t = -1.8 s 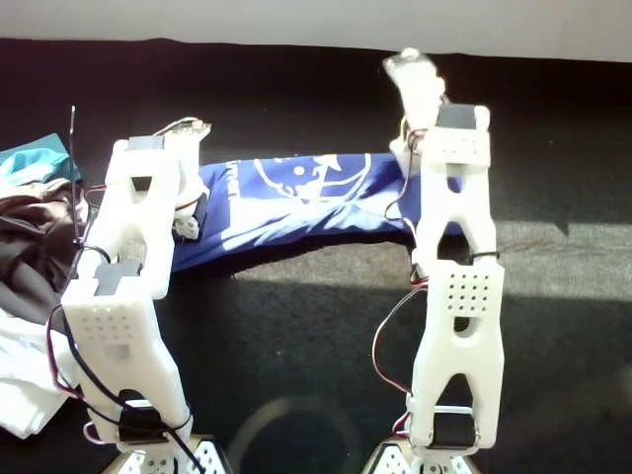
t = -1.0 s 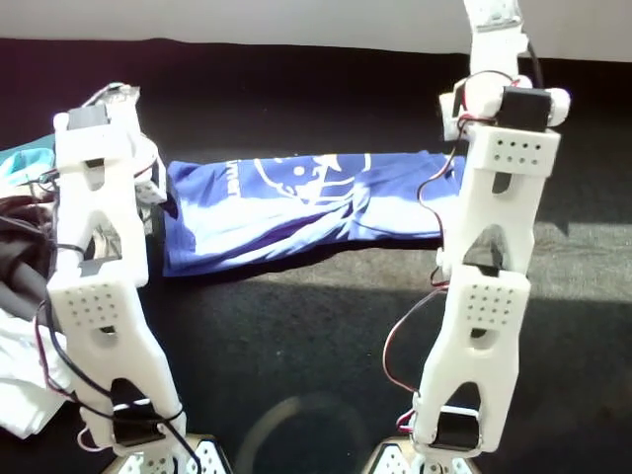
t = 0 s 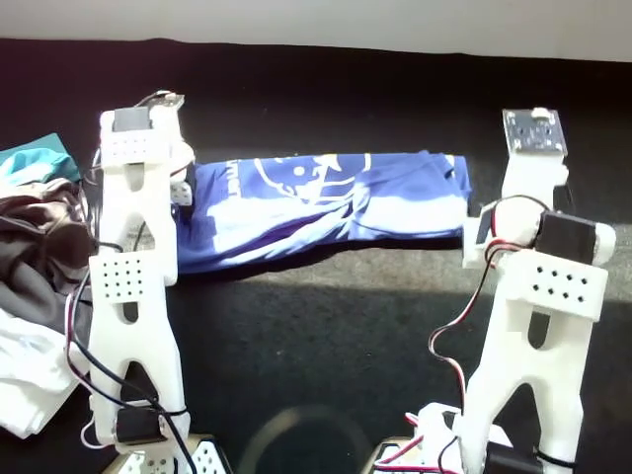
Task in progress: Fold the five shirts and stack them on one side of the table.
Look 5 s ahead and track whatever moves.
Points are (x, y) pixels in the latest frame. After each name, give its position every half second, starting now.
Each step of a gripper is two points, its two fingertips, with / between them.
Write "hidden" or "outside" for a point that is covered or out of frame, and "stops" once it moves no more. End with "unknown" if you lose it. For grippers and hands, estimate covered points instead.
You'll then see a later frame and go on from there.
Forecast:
dark blue printed shirt: (315, 206) (328, 205) (340, 204) (353, 202) (358, 200) (363, 198) (358, 196) (354, 196) (355, 197) (356, 198) (364, 196)
left gripper: (189, 219)/(175, 222) (255, 223)/(243, 224) (322, 226)/(311, 225) (388, 230)/(379, 226) (386, 206)/(370, 204) (383, 183)/(361, 182) (330, 190)/(311, 189) (285, 194)/(268, 194) (269, 184)/(253, 184) (250, 175)/(235, 175) (219, 170)/(205, 170)
right gripper: (498, 239)/(517, 243) (495, 266)/(512, 270) (492, 294)/(507, 298) (490, 321)/(502, 325) (490, 321)/(502, 325) (490, 321)/(502, 325) (455, 274)/(473, 275) (425, 230)/(449, 229) (415, 198)/(446, 197) (408, 174)/(439, 174) (419, 179)/(433, 180)

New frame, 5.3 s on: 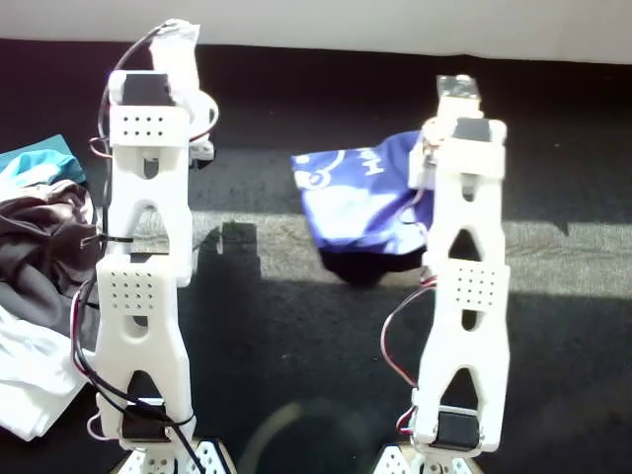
dark blue printed shirt: (373, 195) (504, 175) (517, 179) (524, 182) stops
turquoise printed shirt: (38, 170) (38, 170) (38, 170) (38, 170) (38, 170) (38, 170) (38, 170) (34, 164) (134, 182) (304, 220) (274, 247)
left gripper: (201, 169)/(188, 170) (165, 171)/(151, 173) (142, 168)/(123, 173) (128, 167)/(107, 174) outside outside outside outside outside (294, 92)/(283, 87) (192, 192)/(181, 189)
right gripper: (436, 179)/(448, 180) (561, 160)/(573, 164) (574, 169)/(587, 174) (577, 162)/(598, 168) (564, 126)/(598, 134) (547, 95)/(586, 102) (522, 119)/(565, 120) (511, 169)/(550, 171) (514, 205)/(550, 209) (519, 230)/(552, 236) (419, 249)/(453, 244)

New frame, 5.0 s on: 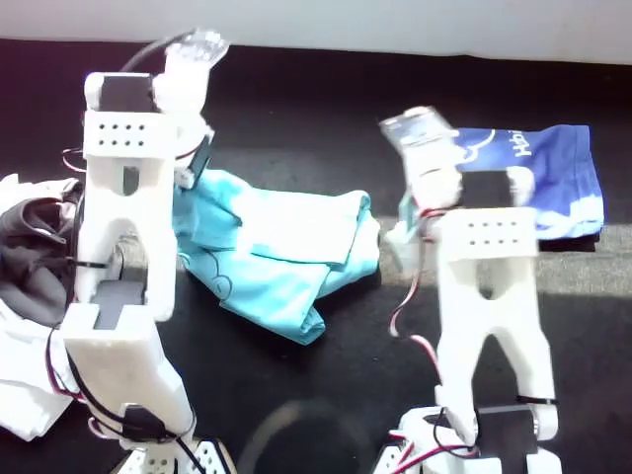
turquoise printed shirt: (274, 247) (266, 249) (265, 250) (263, 250) (263, 250) (263, 250) (263, 250) (263, 250) (263, 250) (266, 249) (304, 247)
left gripper: (192, 192)/(181, 189) (159, 220)/(149, 217) (153, 225)/(143, 222) (153, 225)/(143, 222) (153, 225)/(143, 222) (153, 225)/(143, 222) (153, 225)/(143, 222) (153, 225)/(143, 222) (153, 225)/(143, 222) (153, 225)/(143, 222) (240, 233)/(219, 225)
right gripper: (419, 249)/(453, 244) (353, 260)/(385, 248) (329, 248)/(359, 236) (326, 249)/(341, 243) (321, 246)/(337, 240) (316, 242)/(337, 233) (308, 216)/(336, 205) (304, 237)/(331, 225) (312, 239)/(328, 232) (337, 221)/(348, 217) (428, 181)/(439, 180)

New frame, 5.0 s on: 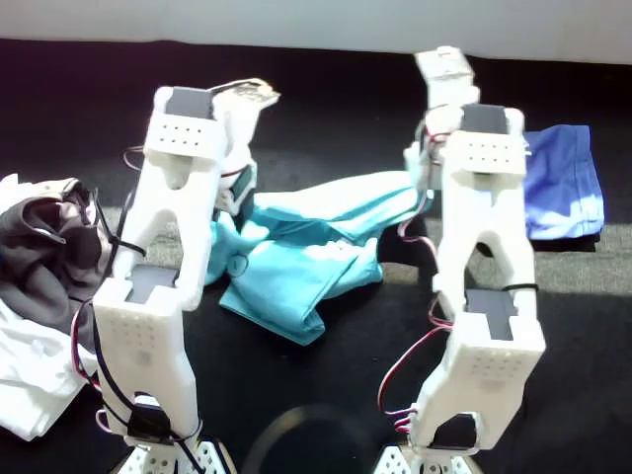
turquoise printed shirt: (304, 247) (318, 247) (317, 245) (321, 232) (331, 202) (354, 201) (361, 166) (377, 166) (386, 188) (384, 240) (383, 291)
left gripper: (240, 233)/(219, 225) (244, 288)/(209, 271) (214, 270)/(201, 264) (194, 220)/(183, 215) (176, 192)/(165, 185) (200, 198)/(190, 191) (180, 113)/(168, 105) (163, 103)/(151, 96) (143, 97)/(129, 91) (112, 145)/(97, 132) (78, 223)/(61, 201)
right gripper: (428, 181)/(439, 180) (455, 183)/(467, 183) (456, 181)/(468, 181) (469, 160)/(481, 161) (508, 107)/(521, 109) (531, 95)/(545, 97) (574, 35)/(587, 38) (609, 43)/(615, 53) (630, 47)/(630, 61) outside outside

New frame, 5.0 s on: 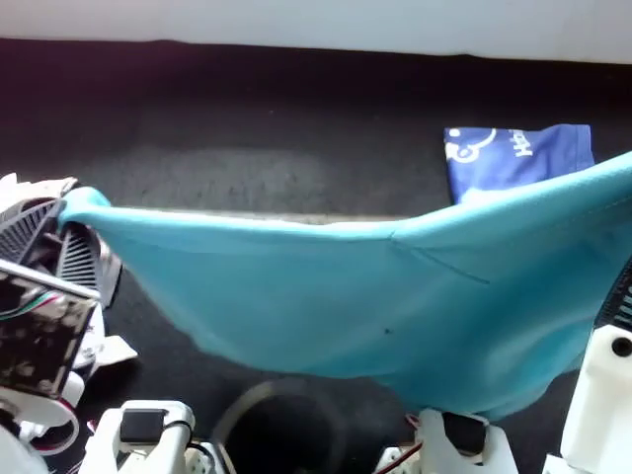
turquoise printed shirt: (383, 291) (344, 245) (327, 237) (329, 255) (331, 272) (333, 288) (333, 295) (332, 300) (329, 302) (326, 297) (324, 292)
left gripper: (78, 223)/(61, 201) (133, 164)/(120, 157) (179, 133)/(168, 128) (177, 188)/(166, 182) (176, 242)/(164, 236) (175, 291)/(163, 284) (177, 317)/(166, 309) (186, 311)/(175, 304) (203, 258)/(192, 252) (190, 242)/(179, 236) (174, 228)/(164, 223)
right gripper: outside (553, 37)/(571, 39) (467, 75)/(480, 76) (464, 146)/(477, 147) (461, 217)/(474, 219) (460, 284)/(472, 286) (462, 334)/(475, 339) (456, 336)/(469, 340) (437, 266)/(450, 266) (434, 251)/(446, 248) (424, 218)/(438, 216)

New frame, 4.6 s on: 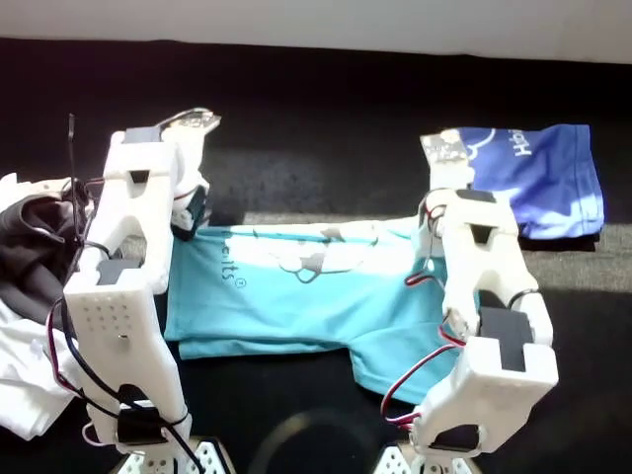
turquoise printed shirt: (325, 295) (324, 292) (324, 290) (324, 290) (323, 288) (321, 284) (320, 280) (311, 271) stops
left gripper: (186, 241)/(175, 235) (172, 225)/(161, 220) (164, 240)/(153, 234) (172, 282)/(160, 276) (180, 307)/(168, 300) (183, 317)/(171, 311) (186, 328)/(174, 321) (188, 328)/(176, 321) (187, 327)/(175, 320) (197, 295)/(168, 287) (196, 272)/(159, 263)
right gripper: (434, 252)/(446, 249) (421, 210)/(436, 208) (426, 239)/(446, 234) (408, 340)/(435, 330) (394, 376)/(420, 365) (398, 355)/(417, 347) (402, 334)/(414, 329) (392, 261)/(404, 257) (415, 214)/(435, 211) (443, 191)/(467, 190) (467, 240)/(494, 240)

